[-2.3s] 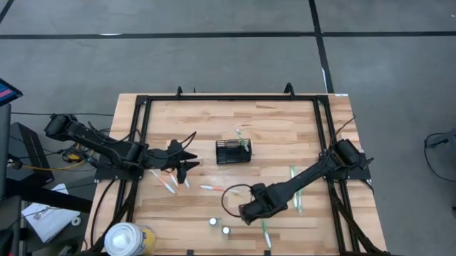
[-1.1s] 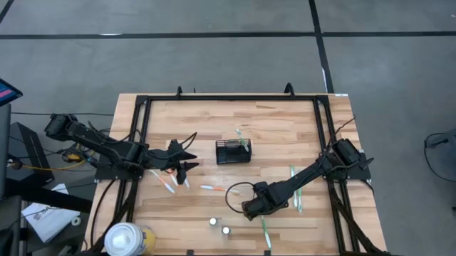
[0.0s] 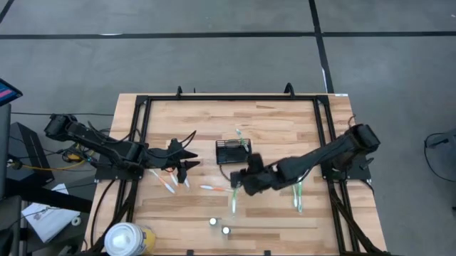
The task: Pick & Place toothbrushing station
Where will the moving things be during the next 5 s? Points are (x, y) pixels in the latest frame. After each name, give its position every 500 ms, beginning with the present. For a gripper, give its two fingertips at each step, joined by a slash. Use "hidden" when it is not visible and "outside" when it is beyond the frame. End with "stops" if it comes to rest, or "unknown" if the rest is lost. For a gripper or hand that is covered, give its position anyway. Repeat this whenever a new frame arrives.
green and white toothbrush: (235, 194) (239, 164) (244, 135) (246, 128) (246, 126) (245, 128) (246, 128) (244, 131) (244, 134) (243, 138) (242, 140)
robot's right gripper: (236, 172)/(236, 172) (244, 133)/(244, 133) (246, 118)/(246, 118) (250, 110)/(250, 110) (246, 113)/(246, 113) (248, 109)/(248, 109) (249, 111)/(249, 111) (246, 117)/(246, 117) (245, 121)/(245, 121) (246, 127)/(246, 127) (244, 133)/(244, 133)

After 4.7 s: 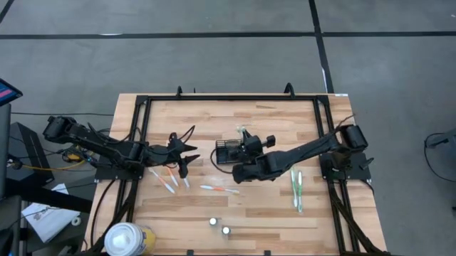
robot's left gripper: (198, 149)/(200, 155) (198, 148)/(200, 155) (198, 147)/(200, 154) (197, 147)/(200, 155) (197, 147)/(200, 154) (207, 127)/(208, 134) (198, 98)/(197, 105) (206, 106)/(206, 112) (217, 118)/(218, 124) stops
robot's right gripper: (244, 131)/(244, 131) (244, 133)/(244, 133) (244, 133)/(245, 133) (241, 132)/(250, 129) (249, 120)/(260, 116) (266, 109)/(274, 105) (266, 111)/(272, 108) (280, 143)/(286, 139) (283, 183)/(290, 182) (293, 200)/(300, 199) (292, 199)/(299, 199)

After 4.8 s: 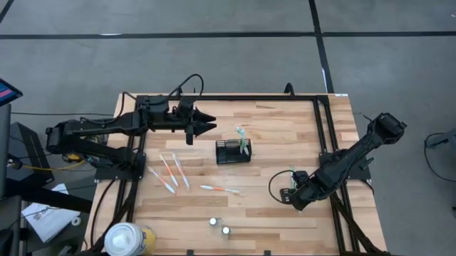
black wire toothbrush holder: (234, 151) (234, 151) (234, 151) (234, 151) (233, 151) (228, 146) stops
green and white toothbrush: (242, 141) (242, 141) (242, 141) (242, 141) (242, 140) (240, 132) (232, 148) (229, 164) stops
green and white toothbrush: (243, 140) (243, 140) (243, 140) (243, 140) (242, 140) (239, 133) (237, 142) (237, 152) stops
green and white toothbrush: (294, 186) (294, 186) (290, 187) (281, 189) (264, 184) (246, 168) (243, 167) (241, 168) (241, 153) (244, 165) (254, 186)
robot's right gripper: (292, 201)/(299, 200) (292, 198)/(299, 197) (285, 196)/(291, 196) (276, 198)/(280, 198) (269, 195)/(269, 195) (241, 167)/(241, 167) (242, 178)/(242, 178) (240, 177)/(240, 177) (236, 165)/(236, 165) (238, 162)/(238, 163) (257, 194)/(258, 195)

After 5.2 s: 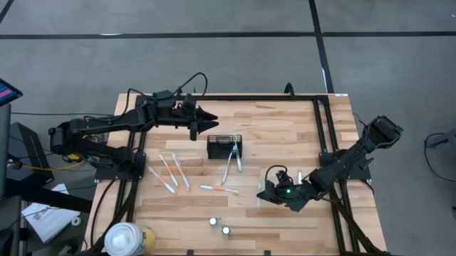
green and white toothbrush: (259, 193) (248, 201) stops
robot's left gripper: (218, 118)/(219, 124) (218, 118)/(219, 124) (218, 119)/(219, 125) (215, 123)/(218, 129) (215, 131)/(218, 137) stops
robot's right gripper: (258, 197)/(261, 198) (255, 202)/(260, 205) (268, 197)/(268, 190) (258, 194)/(252, 188) (240, 189)/(237, 181) (234, 138)/(238, 133) (228, 148)/(232, 144) (234, 138)/(238, 134) (235, 134)/(238, 130) (234, 139)/(237, 135) (234, 140)/(237, 135)

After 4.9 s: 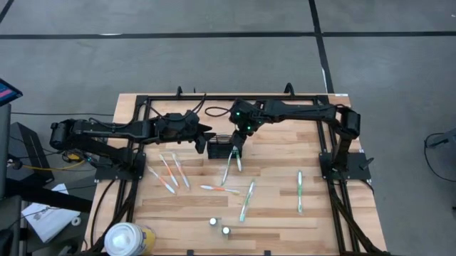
green and white toothbrush: (237, 152) (237, 152) (239, 168) (239, 165) (239, 164) (239, 164) (239, 164) (239, 164) (239, 164) (239, 164) (235, 165)
robot's right gripper: (234, 140)/(237, 136) (233, 139)/(236, 135) (230, 140)/(232, 137) (226, 127)/(229, 124) (243, 138)/(246, 133) (254, 170)/(259, 167) (246, 175)/(251, 174) (234, 154)/(238, 153) (237, 160)/(242, 160) (237, 152)/(242, 152) (231, 157)/(236, 157)

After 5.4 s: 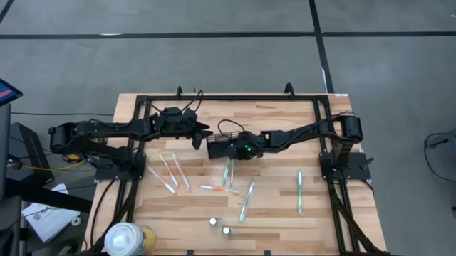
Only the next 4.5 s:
green and white toothbrush: (227, 165) (227, 165) (227, 165) (227, 165) (227, 165) (217, 169) (212, 166) stops
robot's left gripper: (210, 127)/(213, 133) (210, 127)/(213, 132) (211, 127)/(213, 132) (211, 127)/(213, 132) (211, 128)/(214, 133) (211, 129)/(214, 134) (211, 128)/(213, 134) (206, 145)/(209, 150) (208, 158)/(213, 162) (215, 161)/(220, 165)
robot's right gripper: (233, 157)/(234, 157) (231, 163)/(232, 163) (230, 159)/(235, 158) (229, 156)/(232, 156) (228, 155)/(232, 155) (218, 159)/(221, 159) (215, 161)/(215, 161) (211, 173)/(215, 173) (226, 160)/(231, 158) (229, 164)/(232, 161)

